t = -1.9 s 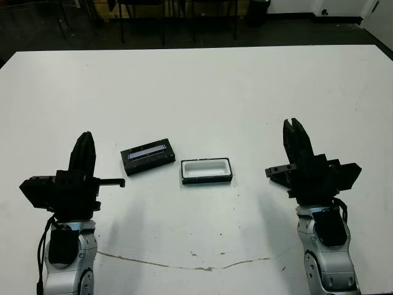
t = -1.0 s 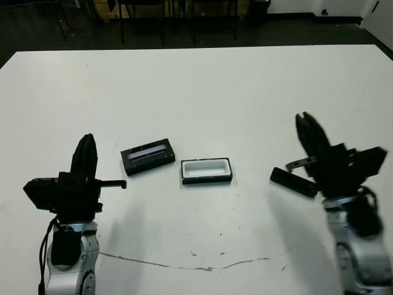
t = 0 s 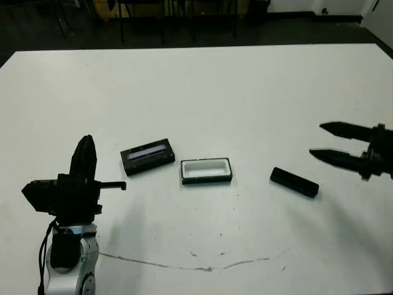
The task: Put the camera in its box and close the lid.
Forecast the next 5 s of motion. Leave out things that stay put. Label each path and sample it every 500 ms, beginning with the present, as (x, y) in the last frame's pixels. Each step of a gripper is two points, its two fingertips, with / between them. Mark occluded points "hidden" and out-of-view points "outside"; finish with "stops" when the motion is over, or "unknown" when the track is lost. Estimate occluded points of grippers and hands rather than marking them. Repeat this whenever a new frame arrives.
right gripper: (309, 151)/(319, 125) (309, 162)/(319, 135) (307, 171)/(313, 143) (303, 178)/(308, 148) (300, 182)/(305, 153) (295, 189)/(301, 161) (292, 193)/(298, 165) (292, 194)/(298, 165) (290, 196)/(297, 165) (290, 196)/(298, 166) (295, 188)/(298, 173)

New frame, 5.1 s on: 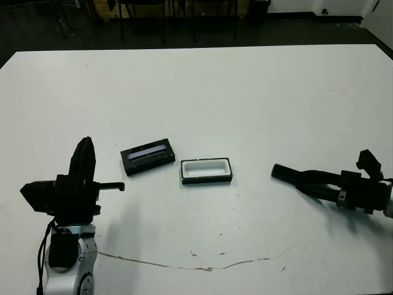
small black camera: (296, 178) (290, 176) (282, 124) (257, 136) (231, 149) (210, 159) (208, 163) (206, 167) stops
left gripper: (85, 138)/(89, 137) (84, 138)/(88, 137) (86, 138)/(90, 138) (88, 139)/(92, 138) (90, 139)/(94, 138) (91, 140)/(96, 138) stops
right gripper: (295, 186)/(298, 174) (292, 187)/(295, 175) (284, 136)/(288, 123) (260, 147)/(262, 133) (236, 158)/(236, 142) (217, 167)/(215, 151) (215, 170)/(213, 154) (213, 173)/(210, 158) (212, 173)/(209, 158) (217, 168)/(211, 143) (221, 154)/(230, 105)

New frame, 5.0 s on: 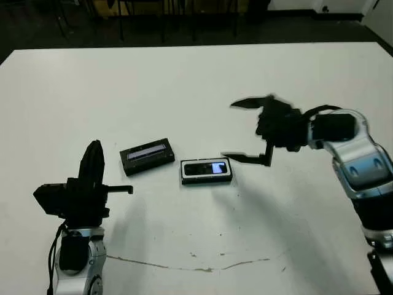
black box lid with stripe: (148, 157) (148, 157) (148, 157) (148, 157) (148, 157) (148, 157) (148, 158) (151, 162) (153, 167) (152, 141) (154, 121)
left gripper: (94, 141)/(98, 140) (82, 114)/(88, 114) (122, 90)/(135, 108) (130, 106)/(141, 133) (138, 122)/(146, 157) (138, 132)/(147, 168) (136, 141)/(146, 175) (136, 150)/(144, 177) (136, 159)/(143, 179) (135, 137)/(143, 158) (136, 122)/(145, 142)
right gripper: (221, 154)/(230, 105) (246, 136)/(269, 111) (264, 127)/(273, 120) (266, 127)/(273, 121) (268, 127)/(273, 123) (268, 128)/(272, 124) (267, 130)/(271, 126) stops

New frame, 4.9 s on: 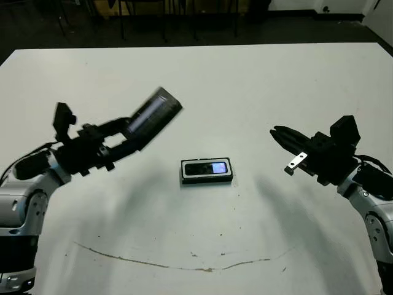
black box lid with stripe: (152, 119) (163, 129) (175, 139) (183, 147) (185, 155) (188, 159) (190, 164) (197, 164) (203, 165) (207, 166) (209, 167)
left gripper: (133, 120)/(143, 141) (145, 127)/(154, 147) (157, 133)/(166, 153) (165, 140)/(173, 160) (168, 147)/(175, 165) (171, 152)/(177, 172) (174, 157)/(178, 178) (182, 157)/(185, 178) (187, 157)/(191, 179) (191, 157)/(196, 181) (194, 156)/(199, 183)
right gripper: (270, 131)/(274, 127) (268, 134)/(272, 130) (267, 136)/(271, 132) (267, 139)/(270, 135) (267, 141)/(271, 138) (269, 141)/(273, 138) (271, 141)/(275, 138) stops

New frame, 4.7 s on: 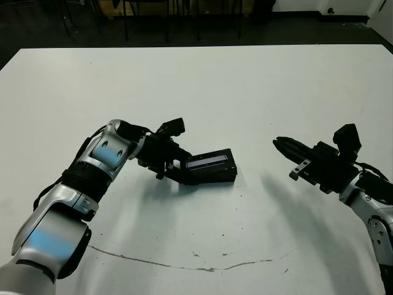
left gripper: (192, 157)/(198, 182) (195, 156)/(199, 184) (198, 156)/(199, 186) (200, 155)/(199, 189) (189, 155)/(186, 193) (178, 150)/(175, 183) (191, 138)/(192, 155) (204, 126)/(208, 128) (201, 146)/(205, 148) (199, 147)/(203, 149) (195, 147)/(199, 149)

